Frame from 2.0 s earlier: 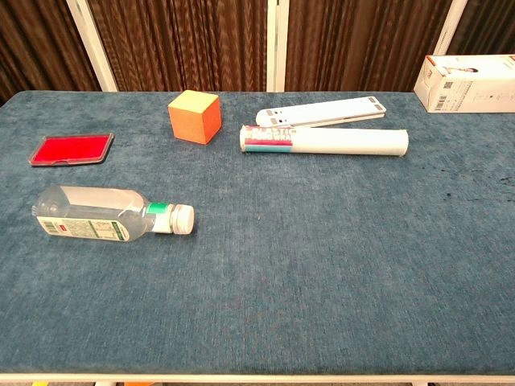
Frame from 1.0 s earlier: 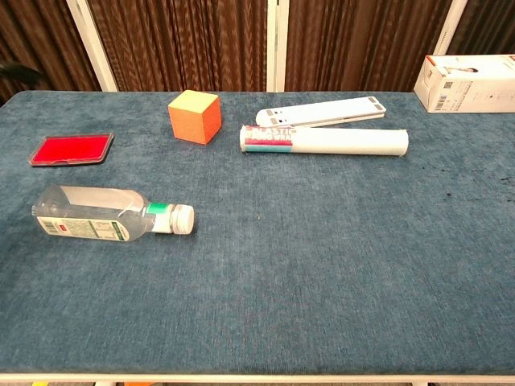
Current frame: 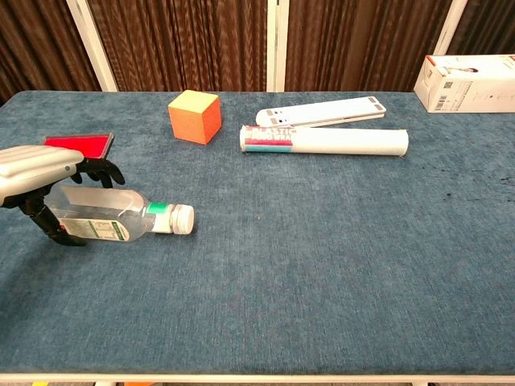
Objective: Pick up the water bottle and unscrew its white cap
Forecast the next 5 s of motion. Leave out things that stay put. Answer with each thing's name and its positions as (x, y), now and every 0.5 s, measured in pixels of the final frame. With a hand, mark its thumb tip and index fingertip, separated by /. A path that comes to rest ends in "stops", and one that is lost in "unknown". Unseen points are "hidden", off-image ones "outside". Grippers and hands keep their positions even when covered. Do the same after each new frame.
clear plastic bottle: (108, 214) (111, 207) (135, 181) (182, 143) (198, 151) (205, 159) (209, 165) (211, 171) (213, 171) (211, 170) (209, 167)
white bottle cap: (184, 220) (188, 204) (211, 157) (252, 99) (268, 107) (276, 117) (281, 127) (286, 135) (291, 135) (289, 135) (288, 130)
left robot hand: (86, 243)/(124, 183) (90, 232)/(115, 184) (118, 204)/(129, 157) (162, 174)/(167, 119) (177, 182)/(182, 128) (182, 189)/(189, 136) (187, 195)/(194, 141) (188, 199)/(196, 146) (190, 199)/(198, 146) (188, 198)/(196, 145) (186, 195)/(195, 142)
right robot hand: outside outside outside (369, 68)/(332, 66) (342, 101)/(313, 100) (326, 115)/(299, 114) (317, 117)/(292, 117) (311, 118)/(284, 119) (316, 105)/(288, 106) (313, 117)/(285, 117) (323, 110)/(295, 112)

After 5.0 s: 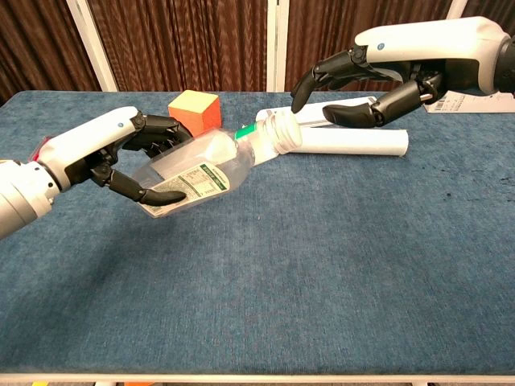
clear plastic bottle: (209, 167) (210, 170) (210, 169) (209, 165) (208, 164) (209, 160) (209, 149) (210, 143) stops
white bottle cap: (288, 130) (289, 133) (290, 132) (289, 126) (288, 126) (287, 119) (286, 100) (286, 90) (287, 88) (287, 88) (285, 85)
left robot hand: (186, 195)/(195, 142) (186, 198)/(195, 144) (187, 197)/(196, 144) (187, 194)/(195, 141) (187, 193)/(195, 140) (187, 190)/(193, 137) (187, 180)/(192, 128) (188, 174)/(192, 123) stops
right robot hand: (323, 110)/(295, 112) (318, 111)/(289, 112) (320, 105)/(290, 107) (323, 106)/(295, 110) (322, 108)/(293, 110) (321, 95)/(292, 92) (316, 97)/(294, 80) (311, 104)/(291, 77) (302, 103)/(285, 72) (296, 106)/(280, 72) (294, 102)/(279, 69)

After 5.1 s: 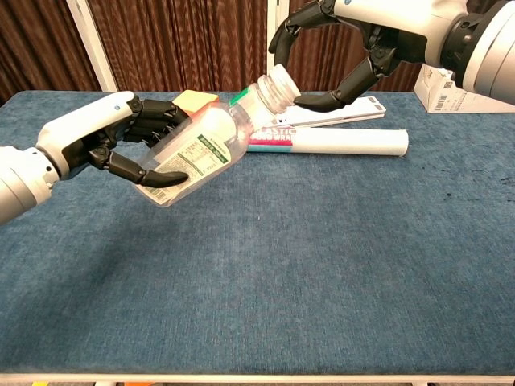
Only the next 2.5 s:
clear plastic bottle: (208, 143) (195, 155) (158, 194) (158, 199) stops
white bottle cap: (285, 84) (308, 66) (353, 122) (344, 189) (327, 224) (327, 224)
left robot hand: (189, 176)/(192, 124) (172, 183)/(177, 132) (136, 210)/(160, 157) (95, 193)/(117, 123) (41, 175)/(56, 101) outside
right robot hand: (294, 101)/(279, 68) (319, 82)/(303, 46) (364, 135)/(346, 108) (358, 196)/(338, 169) (362, 206)/(326, 161) outside

